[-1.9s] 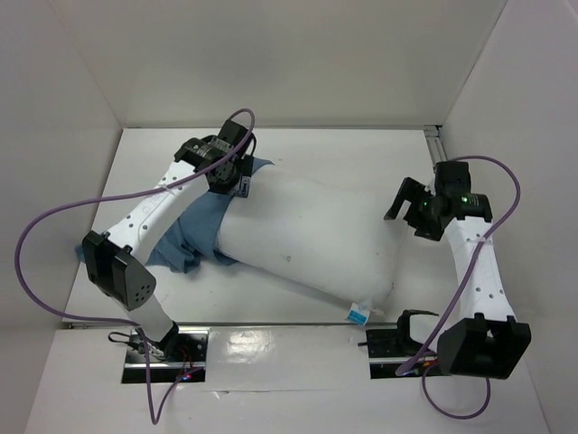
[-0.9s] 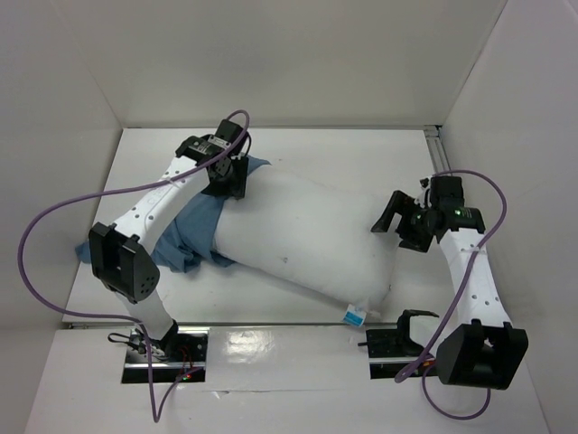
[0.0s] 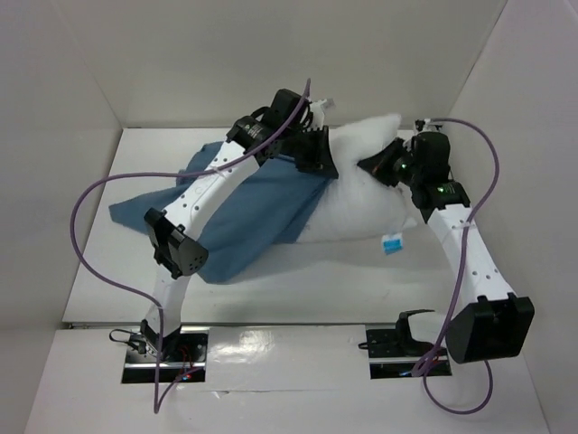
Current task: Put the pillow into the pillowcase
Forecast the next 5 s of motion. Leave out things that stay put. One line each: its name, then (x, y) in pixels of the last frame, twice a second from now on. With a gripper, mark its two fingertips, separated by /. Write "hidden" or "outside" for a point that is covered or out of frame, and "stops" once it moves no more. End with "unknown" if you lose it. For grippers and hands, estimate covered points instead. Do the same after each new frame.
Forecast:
white pillow: (325, 188) (312, 199) (309, 206) (309, 206) (309, 206) (308, 205) (289, 183) (296, 205) (303, 218) (306, 199) (312, 180)
blue pillowcase: (230, 206) (223, 199) (221, 193) (219, 189) (219, 189) (220, 188) (232, 178) (229, 196) (223, 204) (221, 186) (228, 173)
robot's left gripper: (338, 176)/(338, 176) (314, 173)/(327, 171) (259, 187)/(278, 191) (241, 260)/(261, 263) (241, 247)/(255, 247) (249, 235)/(249, 235) (319, 202)/(319, 202) (315, 178)/(315, 178) (298, 153)/(298, 153) (281, 140)/(301, 141) (246, 141)/(270, 142)
robot's right gripper: (359, 164)/(359, 164) (369, 191)/(372, 193) (371, 194)/(399, 206) (368, 224)/(395, 237) (367, 224)/(393, 238) (364, 231)/(392, 243) (350, 211)/(350, 211) (363, 190)/(363, 190) (374, 218)/(376, 218) (394, 167)/(414, 185) (403, 172)/(425, 190)

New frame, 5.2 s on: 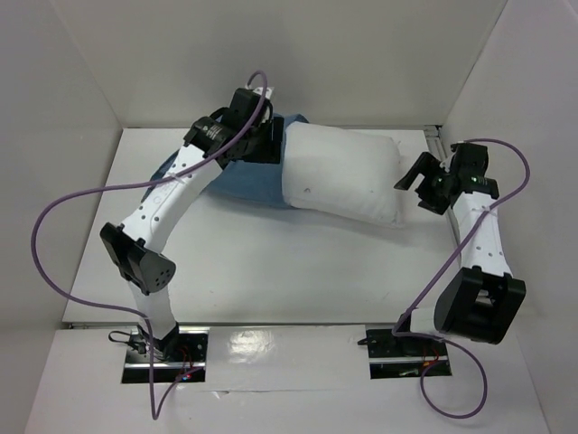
white pillow: (316, 169) (310, 168) (304, 167) (298, 166) (288, 183) (275, 183) (275, 183) (275, 183) (270, 176) (297, 193) (294, 208)
blue pillowcase: (231, 165) (233, 162) (235, 159) (237, 156) (229, 176) (205, 175) (208, 172) (208, 172) (214, 170) (251, 232) (261, 256)
robot's left gripper: (256, 155)/(280, 156) (267, 156)/(289, 158) (266, 155)/(267, 155) (325, 145)/(325, 145) (330, 190)/(332, 190) (274, 188)/(294, 193) (227, 258)/(249, 258) (229, 245)/(244, 242) (251, 222)/(251, 222) (332, 152)/(332, 152) (317, 164)/(317, 164)
robot's right gripper: (396, 186)/(419, 203) (392, 189)/(414, 206) (388, 188)/(410, 204) (354, 169)/(354, 169) (340, 210)/(340, 210) (325, 192)/(340, 203) (346, 195)/(370, 208) (346, 215)/(371, 224) (320, 237)/(320, 237) (332, 190)/(332, 190) (364, 167)/(395, 175)

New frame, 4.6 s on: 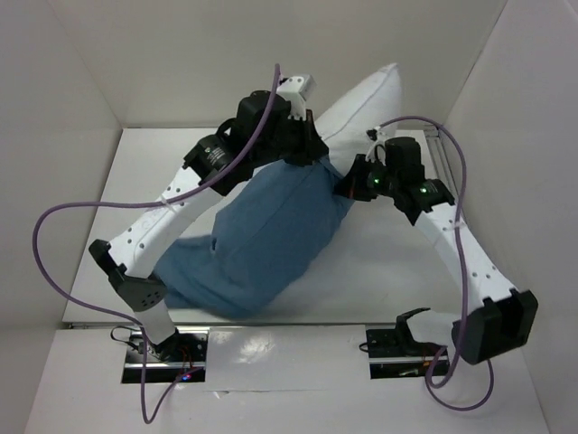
white pillow: (303, 197) (293, 210) (291, 212) (294, 205) (291, 207) (286, 212) (280, 214) (278, 197) (280, 203) (279, 204) (275, 214)
blue pillowcase: (257, 244) (261, 257) (262, 258) (235, 224) (223, 218) (220, 225) (213, 228) (206, 216) (208, 221) (215, 219) (227, 231)
robot's left gripper: (329, 150)/(329, 150) (317, 164)/(317, 164) (320, 161)/(320, 161) (301, 133)/(301, 133) (339, 176)/(339, 176) (336, 182)/(336, 182) (306, 165)/(325, 164) (283, 163)/(309, 167) (263, 174)/(285, 174) (276, 177)/(276, 177) (353, 182)/(353, 182)
robot's right gripper: (335, 189)/(335, 189) (362, 165)/(393, 172) (339, 121)/(356, 127) (361, 152)/(361, 152) (339, 199)/(339, 199) (329, 202)/(329, 202) (332, 172)/(338, 177) (351, 167)/(374, 180) (351, 184)/(376, 194) (349, 193)/(356, 196) (334, 180)/(334, 180)

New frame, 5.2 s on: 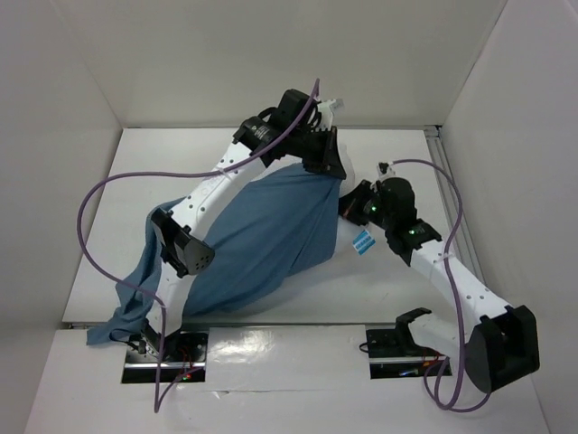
white pillow: (271, 226) (282, 219) (273, 180) (281, 168) (283, 168) (279, 165) (270, 155) (262, 153) (261, 183) (260, 203) (255, 212)
blue pillowcase: (235, 246) (235, 218) (245, 161) (247, 154) (246, 154) (243, 152) (235, 146) (225, 148) (219, 175) (222, 181) (221, 184)
robot's left gripper: (347, 176)/(347, 176) (353, 177)/(353, 177) (325, 178)/(345, 182) (246, 229)/(273, 234) (269, 229)/(293, 234) (276, 219)/(286, 221) (282, 215)/(282, 215) (325, 158)/(325, 158) (328, 129)/(328, 129) (308, 162)/(325, 161) (284, 191)/(307, 201)
robot's right gripper: (328, 204)/(328, 204) (333, 223)/(333, 223) (327, 213)/(327, 213) (338, 181)/(355, 197) (365, 189)/(385, 207) (361, 197)/(382, 214) (337, 217)/(350, 223) (330, 168)/(330, 168) (352, 175)/(352, 175) (349, 200)/(365, 213) (360, 210)/(377, 224)

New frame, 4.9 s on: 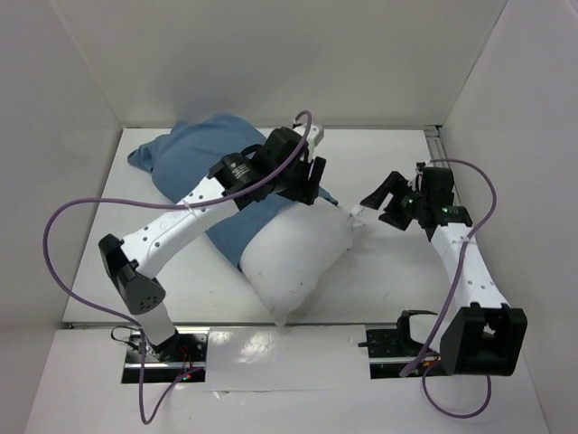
white pillow: (256, 212) (254, 212) (250, 210) (258, 191) (257, 191) (256, 188) (256, 188) (256, 188) (247, 180) (251, 182) (258, 184)
blue pillowcase: (221, 184) (221, 184) (220, 181) (229, 178) (226, 184) (228, 183) (228, 183) (228, 183) (218, 177) (224, 179) (233, 180)
robot's left gripper: (294, 185)/(316, 193) (256, 207)/(278, 217) (251, 205)/(256, 207) (305, 181)/(305, 181) (337, 191)/(340, 191) (278, 235)/(299, 242) (280, 253)/(306, 262) (286, 259)/(290, 260) (357, 223)/(357, 223) (331, 219)/(331, 219) (271, 260)/(298, 267)
robot's right gripper: (362, 202)/(379, 216) (334, 241)/(352, 253) (300, 263)/(319, 270) (302, 205)/(302, 205) (324, 206)/(324, 206) (347, 188)/(366, 202) (348, 216)/(370, 228) (329, 233)/(349, 242) (315, 217)/(315, 217) (329, 215)/(329, 215) (332, 224)/(332, 224)

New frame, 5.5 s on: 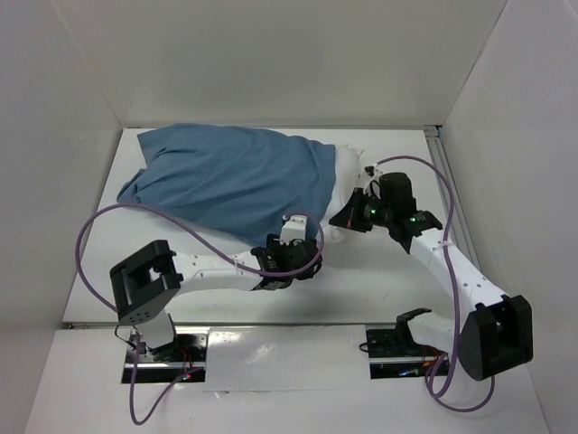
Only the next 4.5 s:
white pillow: (258, 184) (258, 184) (258, 184) (258, 182) (257, 179) (253, 213) (257, 252) (249, 242) (247, 237) (247, 236)
blue pillowcase: (233, 180) (233, 180) (233, 180) (233, 177) (233, 172) (210, 210) (225, 262) (220, 238) (216, 231) (215, 230)
robot's left gripper: (282, 258)/(307, 262) (285, 250)/(304, 251) (289, 249)/(289, 249) (285, 241)/(285, 241) (296, 229)/(296, 229) (345, 221)/(345, 221) (355, 192)/(355, 192) (313, 143)/(336, 143) (306, 215)/(335, 226) (306, 227)/(306, 227)
robot's right gripper: (332, 221)/(332, 221) (332, 220)/(332, 220) (332, 220)/(332, 220) (331, 220)/(331, 220) (328, 212)/(328, 212) (321, 201)/(321, 201) (344, 205)/(344, 205) (340, 202)/(354, 211) (359, 204)/(378, 214) (341, 246)/(351, 253)

